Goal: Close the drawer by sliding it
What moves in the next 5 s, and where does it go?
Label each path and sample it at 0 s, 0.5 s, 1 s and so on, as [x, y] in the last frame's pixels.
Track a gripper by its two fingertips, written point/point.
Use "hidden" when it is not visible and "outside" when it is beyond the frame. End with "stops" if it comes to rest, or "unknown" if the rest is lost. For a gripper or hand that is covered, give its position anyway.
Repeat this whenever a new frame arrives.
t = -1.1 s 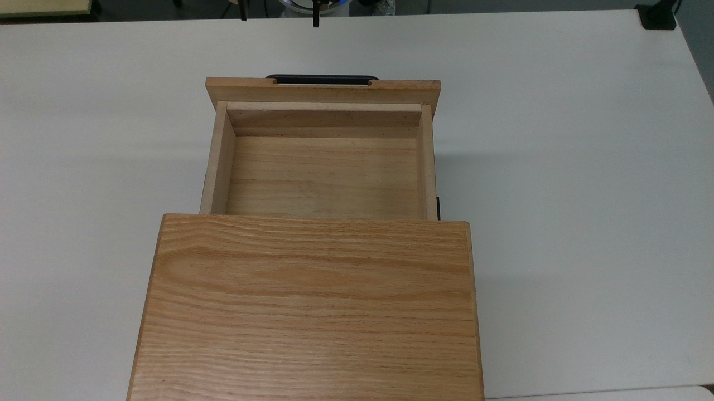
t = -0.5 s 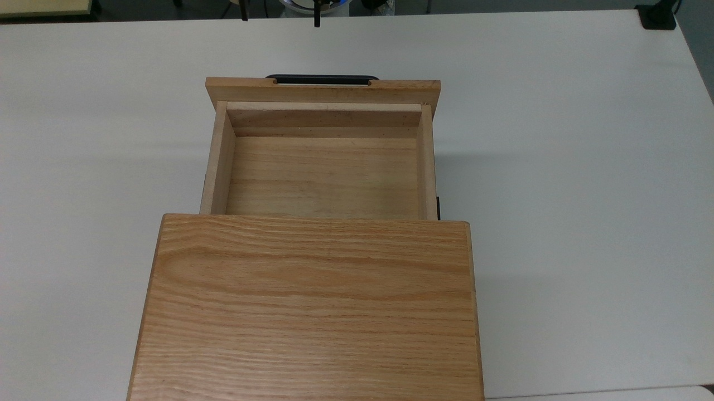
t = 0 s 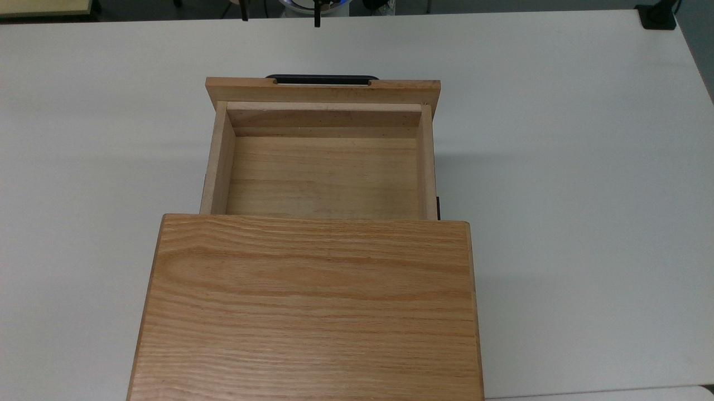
wooden drawer with black handle: [321, 163] [321, 163] [321, 163] [321, 163] [321, 170] [320, 186] [318, 221] [316, 268] [313, 303] [312, 316] [312, 316]
gripper: [249, 17]/[315, 23] [249, 22]/[314, 19] [277, 34]/[325, 28] [317, 56]/[318, 56] [322, 78]/[322, 78] [324, 104]/[324, 104] [318, 130]/[318, 130] [309, 169]/[309, 170] [303, 203]/[304, 203] [302, 214]/[302, 214] [290, 196]/[290, 196]

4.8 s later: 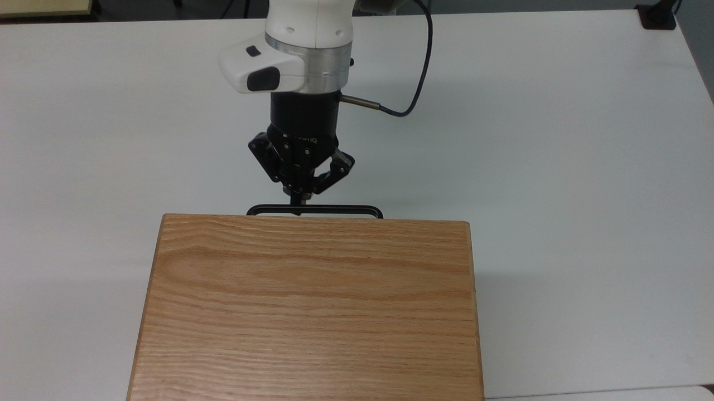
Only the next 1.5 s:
gripper: [298, 211]/[298, 211] [280, 137]/[282, 138] [272, 40]/[320, 53] [284, 3]/[346, 15]

